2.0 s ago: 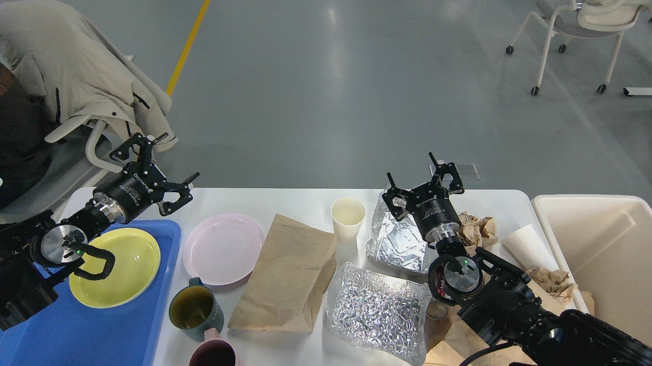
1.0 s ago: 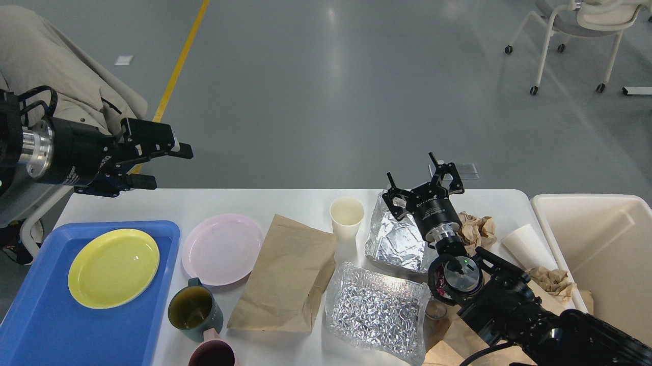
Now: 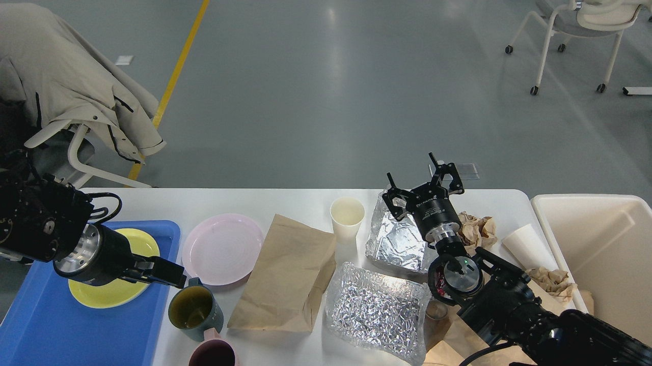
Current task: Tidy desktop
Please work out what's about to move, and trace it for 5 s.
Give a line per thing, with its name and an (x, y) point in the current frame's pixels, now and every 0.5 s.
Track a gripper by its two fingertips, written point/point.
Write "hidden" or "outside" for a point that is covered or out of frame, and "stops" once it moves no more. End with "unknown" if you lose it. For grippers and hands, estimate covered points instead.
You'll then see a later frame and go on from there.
teal mug: (197, 310) (197, 310) (197, 310) (197, 313) (93, 280) (35, 317) (32, 340) (31, 348) stops
robot's left gripper: (182, 279)/(139, 274) (178, 291)/(145, 286) (178, 305)/(162, 303) (178, 309)/(178, 309) (73, 269)/(73, 269) outside (16, 336)/(3, 332) (15, 301)/outside (130, 232)/(88, 223) (201, 337)/(169, 313) (218, 358)/(198, 341)

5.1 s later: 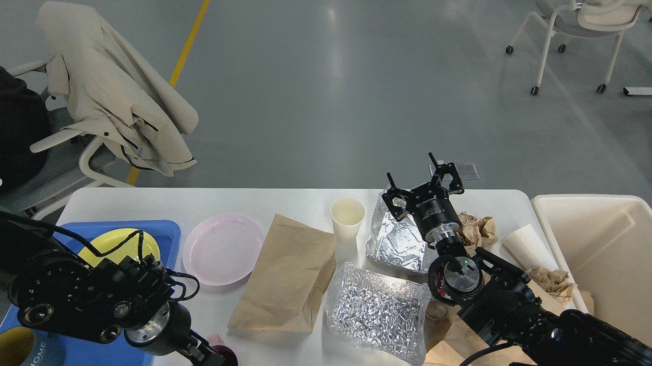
pink mug: (217, 361) (209, 342) (171, 321) (61, 322) (76, 334) (100, 349) stops
robot's left gripper: (218, 357)/(199, 340) (200, 357)/(200, 357) (164, 246)/(164, 246) (39, 313)/(39, 313) (56, 326)/(56, 326) (84, 344)/(77, 340) (89, 335)/(56, 321) (132, 163)/(95, 158) (209, 240)/(179, 233) (205, 276)/(175, 267) (198, 268)/(169, 261)

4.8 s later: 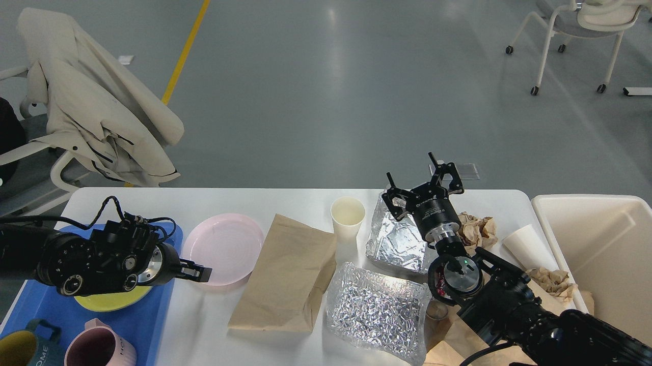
pink plate: (224, 249) (224, 249) (224, 249) (224, 249) (225, 249) (224, 249) (192, 214) (159, 179) (87, 196) (79, 239) (95, 265)
yellow plate: (116, 271) (116, 271) (100, 271) stops
blue tray: (91, 302) (91, 302) (79, 302) stops
robot's left gripper: (204, 273)/(176, 265) (206, 278)/(177, 271) (193, 283)/(164, 278) (192, 268)/(163, 266) (195, 259)/(171, 260) (185, 259)/(183, 259) (191, 255)/(191, 255) (130, 168)/(130, 168) (19, 195)/(19, 195) (30, 237)/(30, 237) (39, 253)/(21, 255)

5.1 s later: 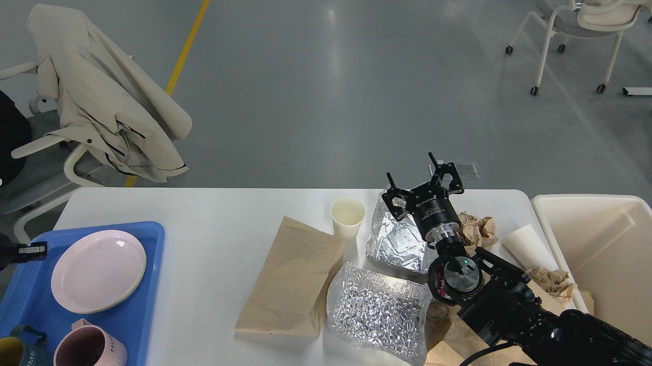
robot's left gripper: (44, 252)/(16, 256) (74, 112)/(42, 134) outside/(124, 22) (111, 5)/(153, 51) (140, 35)/(179, 73) (157, 107)/(193, 138) (146, 144)/(184, 169) stops
robot's right gripper: (428, 153)/(391, 172) (428, 153)/(391, 172) (428, 153)/(391, 172) (428, 153)/(391, 172) (428, 153)/(391, 172) (428, 153)/(391, 172) (428, 153)/(391, 172) (428, 153)/(391, 172) (428, 153)/(391, 172) (425, 149)/(387, 168) outside/(407, 26)

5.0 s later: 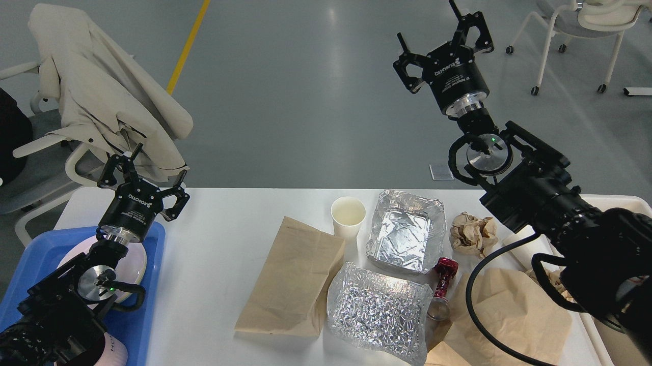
robot's right gripper: outside/(403, 30) outside/(426, 12) (464, 18)/(416, 43) (480, 61)/(437, 86) (366, 59)/(399, 82) (466, 182)/(527, 176) (511, 239)/(570, 247) (537, 347)/outside (512, 365)/outside outside outside

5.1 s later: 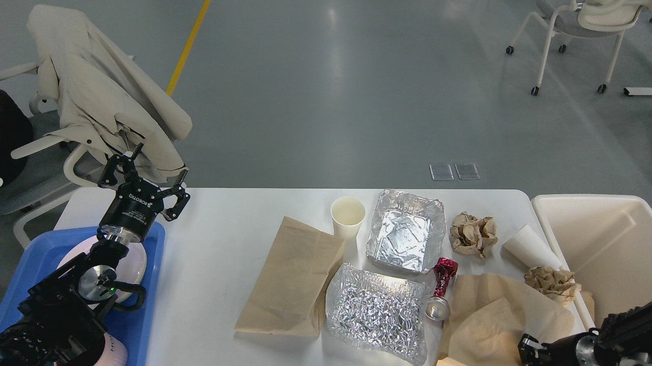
wrinkled brown paper bag: (504, 330) (550, 194) hidden hidden (631, 307) (615, 327) stops
crumpled brown paper ball: (551, 284) (545, 278) (544, 276) (544, 276) (546, 278) (547, 279) (547, 277) (545, 276) (546, 280) (543, 288) (575, 227)
robot's right gripper: outside (598, 183)/(598, 183) outside outside outside (606, 207)/outside (480, 66)/(537, 69) (569, 246)/(622, 247) (530, 255)/(571, 272) (548, 281)/(551, 282) (570, 238)/(570, 238)

